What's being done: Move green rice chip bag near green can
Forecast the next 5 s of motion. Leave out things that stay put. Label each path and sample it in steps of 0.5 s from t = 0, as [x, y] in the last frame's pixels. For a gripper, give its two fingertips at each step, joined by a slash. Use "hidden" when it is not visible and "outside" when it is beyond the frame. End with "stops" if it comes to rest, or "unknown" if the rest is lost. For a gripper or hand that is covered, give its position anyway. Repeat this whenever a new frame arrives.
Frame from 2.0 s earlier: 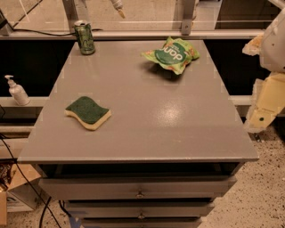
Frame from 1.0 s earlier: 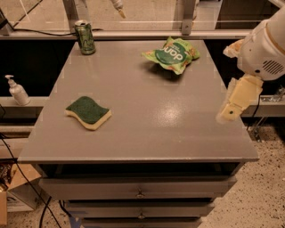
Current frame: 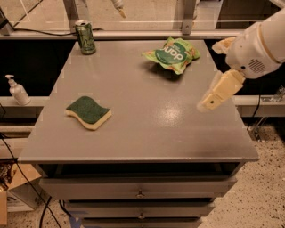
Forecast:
green rice chip bag: [171, 55] [171, 55] [171, 55] [171, 55] [171, 55] [171, 55] [170, 54] [167, 51] [166, 47] [165, 47] [161, 47]
robot gripper: [200, 108]/[213, 48] [178, 92]/[196, 41] [163, 82]/[184, 41] [163, 83]/[184, 45] [158, 82]/[182, 47] [154, 80]/[181, 49] [153, 76]/[181, 50] [156, 68]/[176, 51] [160, 58]/[167, 53] [157, 56]/[162, 52] [148, 54]/[154, 50]

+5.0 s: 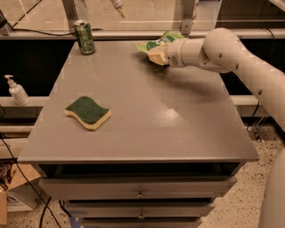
green rice chip bag: [161, 47] [147, 49] [138, 50] [138, 50] [138, 50] [138, 50] [138, 50] [138, 50] [136, 50] [131, 47] [118, 41]
robot gripper: [148, 54]/[154, 50] [127, 50]/[131, 45] [104, 46]/[108, 42] [96, 46]/[100, 42] [99, 43]/[103, 39] [115, 50]/[123, 36] [127, 59]/[152, 28] [130, 63]/[166, 29] [132, 65]/[163, 37] [134, 64]/[154, 45] [130, 58]/[136, 51]

